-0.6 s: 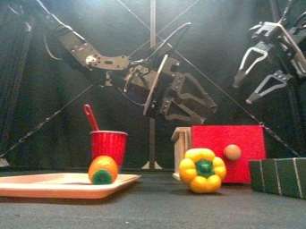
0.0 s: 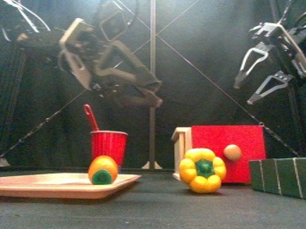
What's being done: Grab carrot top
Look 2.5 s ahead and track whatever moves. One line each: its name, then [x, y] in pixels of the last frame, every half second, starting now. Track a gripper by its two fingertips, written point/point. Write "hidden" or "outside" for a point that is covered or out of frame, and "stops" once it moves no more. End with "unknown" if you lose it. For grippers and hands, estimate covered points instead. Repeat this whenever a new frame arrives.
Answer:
orange toy carrot with green top: [103, 170] [103, 170] [103, 170] [101, 170] [91, 170] [92, 171]
left gripper: [160, 85]/[161, 103] [115, 113]/[132, 127] [105, 152]/[122, 157] [101, 153]/[120, 157] [78, 155]/[105, 156] [70, 186]/[99, 177]

